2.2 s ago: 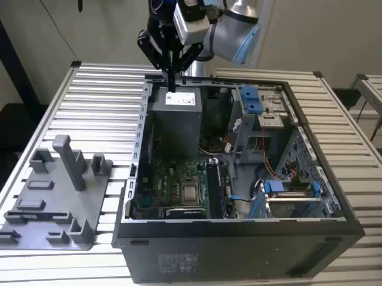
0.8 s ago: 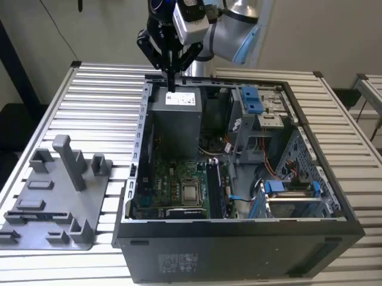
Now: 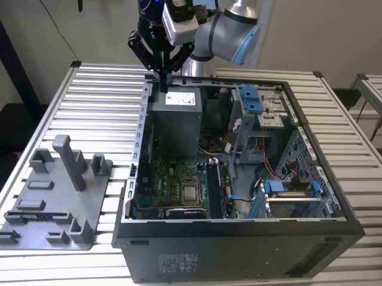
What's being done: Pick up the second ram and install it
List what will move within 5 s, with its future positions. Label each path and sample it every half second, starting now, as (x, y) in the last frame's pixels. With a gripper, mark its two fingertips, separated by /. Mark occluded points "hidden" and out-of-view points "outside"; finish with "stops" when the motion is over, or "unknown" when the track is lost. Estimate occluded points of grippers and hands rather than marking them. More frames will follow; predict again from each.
black robot gripper: (162, 92)/(166, 92) (157, 93)/(160, 93) (151, 93)/(154, 93) (145, 94)/(149, 94) (139, 95)/(143, 95) (133, 96)/(137, 96) (128, 97)/(131, 97) (122, 99)/(125, 99) (116, 100)/(119, 100) (110, 102)/(113, 102) (104, 103)/(107, 103)

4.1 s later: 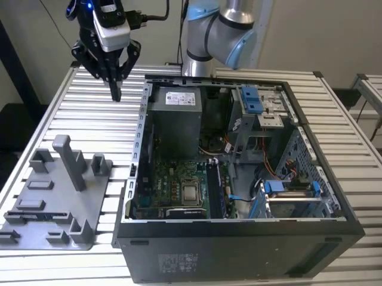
black robot gripper: (115, 101)/(118, 101) (109, 102)/(112, 102) (103, 103)/(106, 103) (97, 105)/(100, 105) (91, 106)/(94, 106) (84, 107)/(87, 107) (77, 108)/(80, 108) (70, 109)/(74, 109) (63, 110)/(67, 110) (57, 108)/(61, 108) (51, 106)/(55, 106)

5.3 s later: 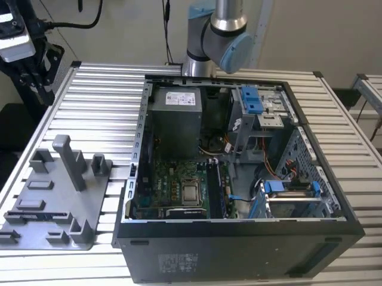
black robot gripper: (48, 105)/(51, 104) (45, 106)/(48, 106) (42, 108)/(45, 107) (39, 109)/(43, 108) (38, 111)/(42, 110) (36, 115)/(39, 114) (30, 120)/(34, 119) (24, 125)/(27, 125) (18, 130)/(22, 130) (13, 135)/(17, 134) (11, 138)/(15, 137)

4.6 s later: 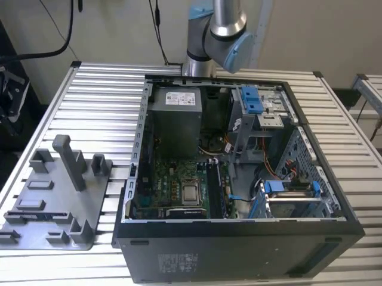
black robot gripper: (12, 136)/(16, 135) (11, 139)/(14, 138) (10, 141)/(13, 141) (9, 144)/(12, 143) (8, 147)/(11, 146) stops

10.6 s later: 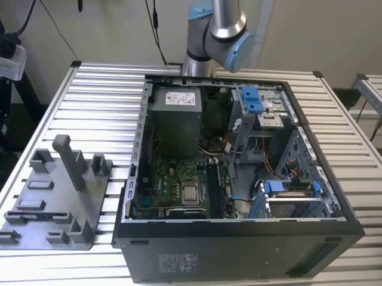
black robot gripper: (8, 151)/(10, 149) (8, 152)/(10, 149) (8, 152)/(10, 149) (8, 152)/(11, 148) (5, 154)/(12, 146) (3, 155)/(13, 143) (1, 156)/(14, 141) (3, 160)/(16, 144) (5, 163)/(18, 147) (8, 168)/(20, 151) (12, 173)/(24, 156)

